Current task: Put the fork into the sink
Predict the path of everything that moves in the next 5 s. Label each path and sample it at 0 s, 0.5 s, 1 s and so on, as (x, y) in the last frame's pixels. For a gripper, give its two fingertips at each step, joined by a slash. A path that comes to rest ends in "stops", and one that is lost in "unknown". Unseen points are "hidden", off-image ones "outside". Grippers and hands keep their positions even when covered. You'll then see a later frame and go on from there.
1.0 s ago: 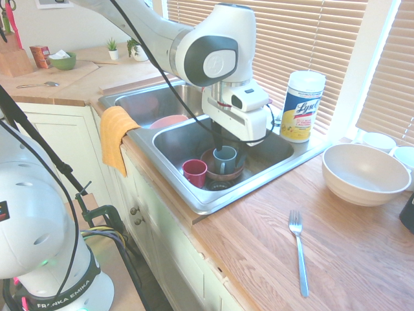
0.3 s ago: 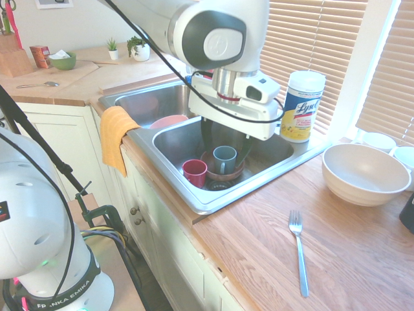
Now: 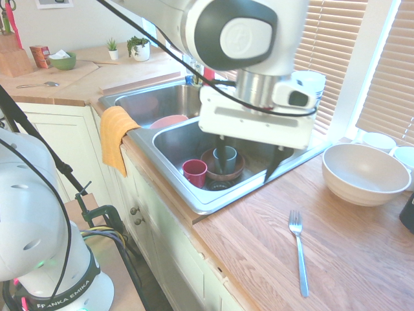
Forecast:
silver metal fork: (299, 251) (299, 251) (299, 251) (299, 251) (294, 248) (290, 244) (279, 198) (268, 151) (234, 133) (225, 145) (230, 166)
gripper: (263, 177)/(226, 169) (300, 212)/(261, 204) (304, 234)/(266, 224) (303, 246)/(271, 237) (300, 242)/(282, 237) (293, 242)/(290, 241) (297, 222)/(297, 222) (277, 145)/(277, 145) (235, 130)/(235, 130) (225, 145)/(225, 145) (232, 166)/(232, 166)

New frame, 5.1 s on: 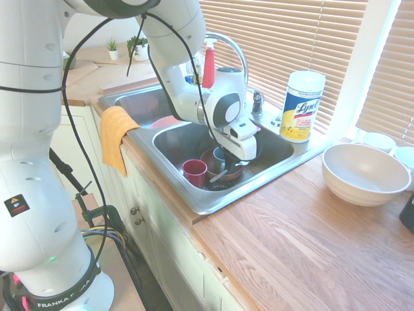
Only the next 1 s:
silver metal fork: (231, 168) (228, 179) (226, 185)
gripper: (232, 168)/(232, 168) (228, 180)/(228, 180) (229, 181)/(228, 180)

